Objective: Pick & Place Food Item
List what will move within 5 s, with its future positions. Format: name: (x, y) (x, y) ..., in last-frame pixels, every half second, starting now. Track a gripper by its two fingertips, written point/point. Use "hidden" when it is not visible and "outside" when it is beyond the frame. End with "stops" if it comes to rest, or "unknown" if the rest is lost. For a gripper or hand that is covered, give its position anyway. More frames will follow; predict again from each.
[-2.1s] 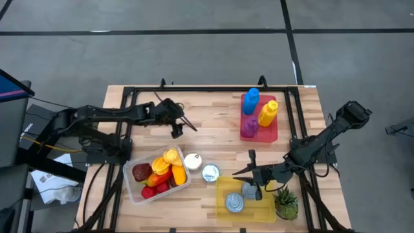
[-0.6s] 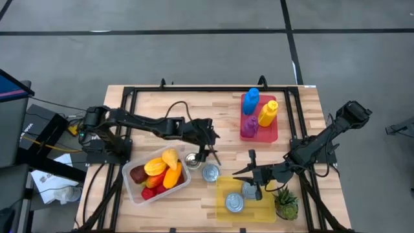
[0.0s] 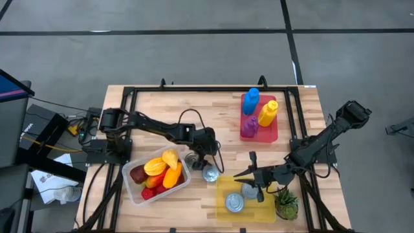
silver can: (210, 173) (210, 173) (211, 171) (212, 162) (212, 157) (213, 157) (214, 157) (211, 158) (212, 153) (213, 148) (214, 146)
robot's left gripper: (215, 155)/(211, 165) (213, 159)/(210, 168) (212, 164)/(212, 165) (213, 154)/(213, 154) (211, 155)/(211, 155) (213, 147)/(212, 150) (213, 145)/(212, 154) (212, 150)/(212, 150) (212, 149)/(212, 149) (213, 143)/(213, 143) (213, 141)/(213, 141)
robot's right gripper: (234, 180)/(234, 178) (234, 179)/(234, 177) (234, 179)/(234, 177) (234, 177)/(234, 175) (233, 165)/(234, 160) (233, 165)/(233, 161) (233, 165)/(233, 160) (233, 165)/(233, 160) (233, 165)/(233, 160) (227, 156)/(230, 147) (217, 152)/(221, 140)

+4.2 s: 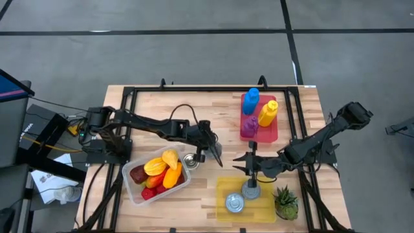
silver can: (213, 150) (214, 147) (215, 145) (217, 145) (227, 157) (237, 168) (238, 177) (239, 186) (240, 191) stops
robot's left gripper: (213, 146)/(213, 146) (213, 141)/(213, 141) (213, 142)/(213, 142) (215, 141)/(215, 141) (210, 134)/(210, 134) (203, 128)/(203, 130) (206, 136)/(205, 140) (205, 139)/(204, 143) (206, 141)/(205, 145) (201, 150)/(201, 150) (194, 157)/(194, 157)
robot's right gripper: (232, 165)/(233, 160) (222, 155)/(226, 144) (216, 150)/(219, 138) (213, 147)/(214, 141) (215, 153)/(215, 148) (235, 169)/(234, 163) (244, 193)/(243, 188) (243, 195)/(242, 185) (240, 187)/(240, 174) (240, 173)/(241, 162) (241, 171)/(242, 162)

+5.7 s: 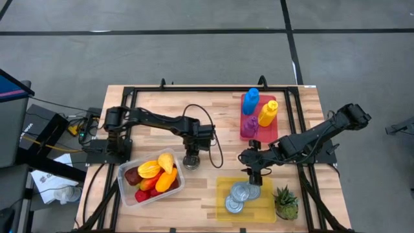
short can with blue label: (191, 162) (207, 142) hidden (210, 140) (209, 140) (209, 135) (208, 136) (207, 139) (208, 141) (211, 142) (213, 143)
robot's left gripper: (195, 156)/(195, 156) (209, 132)/(209, 132) (208, 145)/(207, 151) (208, 144)/(207, 151) (209, 148)/(209, 148) (210, 142)/(210, 142) (206, 143)/(206, 143) (204, 146)/(204, 146) (205, 146)/(205, 146) (207, 148)/(207, 148) (209, 147)/(209, 147)
robot's right gripper: (241, 170)/(241, 162) (240, 167)/(240, 159) (239, 166)/(239, 156) (238, 164)/(239, 153) (237, 162)/(238, 151) (235, 158)/(236, 147) (227, 155)/(228, 140) (219, 147)/(220, 137) (214, 149)/(214, 139) (212, 145)/(212, 136) (213, 146)/(212, 141)

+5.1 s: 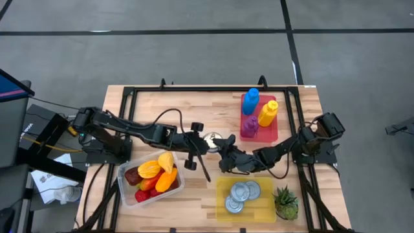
short can with blue label: (213, 142) (216, 163) (225, 186) (235, 203) hidden hidden hidden (245, 212) stops
robot's left gripper: (208, 147)/(208, 147) (199, 133)/(199, 138) (194, 134)/(194, 140) (194, 134)/(194, 140) (194, 134)/(194, 140) (191, 134)/(191, 141) (166, 144)/(164, 151) (159, 144)/(158, 150) (160, 139)/(159, 145) (160, 138)/(159, 143) (162, 148)/(160, 154)
robot's right gripper: (213, 146)/(213, 140) (216, 156)/(216, 150) (226, 191)/(225, 181) (241, 213)/(240, 204) (244, 216)/(245, 204) (233, 217)/(233, 199) outside/(203, 214) (218, 199)/(211, 181) (262, 175)/(255, 159) (270, 176)/(262, 160) (273, 181)/(264, 166)

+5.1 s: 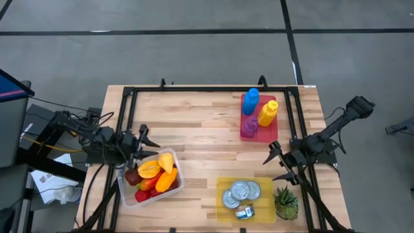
robot's left gripper: (161, 147)/(159, 153) (160, 139)/(159, 144) (163, 130)/(162, 135) (161, 130)/(160, 136) (160, 124)/(159, 130) (161, 125)/(161, 130) (164, 126)/(163, 131) (165, 137)/(164, 142) (160, 146)/(157, 151) (161, 134)/(161, 140) (163, 135)/(162, 140)
robot's right gripper: (272, 180)/(264, 165) (268, 174)/(261, 159) (258, 160)/(254, 144) (266, 157)/(262, 142) (261, 149)/(260, 134) stops

